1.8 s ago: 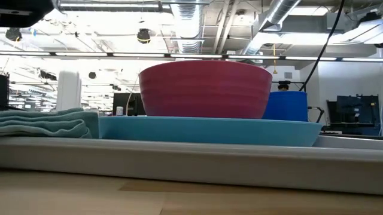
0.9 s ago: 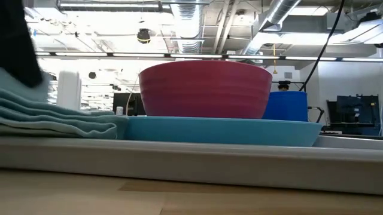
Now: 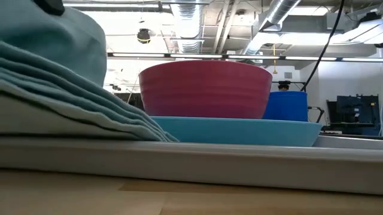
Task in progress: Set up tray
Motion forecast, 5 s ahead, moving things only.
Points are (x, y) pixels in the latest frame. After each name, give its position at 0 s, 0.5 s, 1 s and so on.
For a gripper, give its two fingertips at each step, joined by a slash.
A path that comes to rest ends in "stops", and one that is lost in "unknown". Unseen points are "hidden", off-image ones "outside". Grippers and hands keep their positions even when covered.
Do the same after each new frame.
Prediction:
teal cloth napkin: (63, 84) (72, 75) (69, 119) stops
robot's left gripper: (48, 5)/(48, 5) outside outside outside outside outside outside outside outside outside outside

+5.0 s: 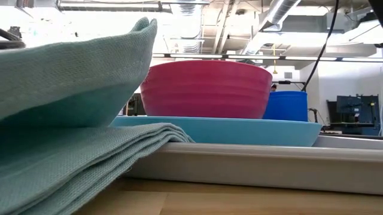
teal cloth napkin: (69, 119) (69, 119) (69, 119) (69, 119) (68, 120) (67, 120) (66, 121) (66, 121) (66, 122) (63, 120) (60, 118)
robot's left gripper: outside outside outside outside outside outside outside outside outside (6, 77)/(6, 77) (68, 79)/(68, 79)

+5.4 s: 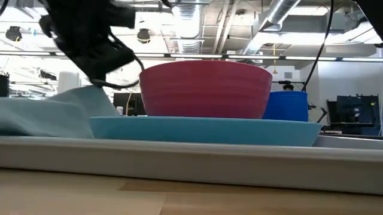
teal cloth napkin: (57, 116) (50, 129) (48, 133) (48, 133) (48, 133) (48, 133) (48, 133) (48, 133) (48, 133) (49, 133) (53, 128)
robot's left gripper: (101, 85)/(101, 85) (99, 97)/(101, 99) (92, 91)/(94, 94) (17, 50)/(18, 51) outside outside (18, 107)/outside (26, 122)/(5, 133) (36, 137)/(19, 150) (34, 143)/(32, 144) (78, 111)/(78, 111)

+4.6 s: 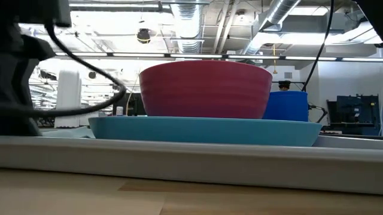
teal cloth napkin: (49, 133) (54, 127) (64, 130) (74, 133) (72, 134) (61, 133) (53, 133) stops
pink bowl: (206, 94) (206, 94) (211, 95) (215, 96) stops
light blue plate: (205, 132) (205, 132) (209, 132) stops
robot's left gripper: (37, 138)/(36, 138) (88, 114)/(88, 114) (90, 127)/(87, 129) (84, 122)/(72, 124) (54, 132)/(54, 132) (23, 143)/(23, 143) (47, 106)/(47, 106) (71, 107)/(71, 108) (48, 70)/(44, 74) (3, 43)/outside (18, 56)/(15, 59)

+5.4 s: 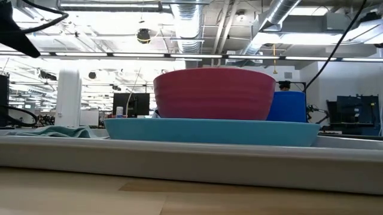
metal spoon with green handle: hidden hidden hidden hidden hidden hidden hidden hidden hidden (29, 94) (46, 115)
robot's left gripper: (37, 56)/(38, 56) (38, 56)/(39, 56) (37, 57)/(38, 57) (35, 59)/(36, 59) outside outside outside outside outside (27, 94)/(27, 94) (77, 109)/(77, 109)

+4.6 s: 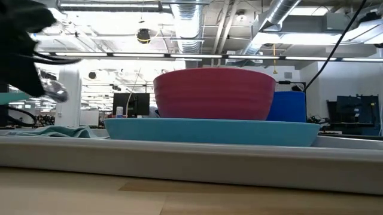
metal spoon with green handle: (29, 94) (51, 120) (54, 131) (67, 135) stops
robot's left gripper: (43, 96)/(43, 96) (74, 116)/(74, 116) (59, 136)/(62, 137) (63, 120)/(67, 121) (99, 87)/(101, 88) (123, 59)/(125, 59) (126, 50)/(128, 51) (130, 48)/(132, 49) (134, 52)/(136, 53) stops

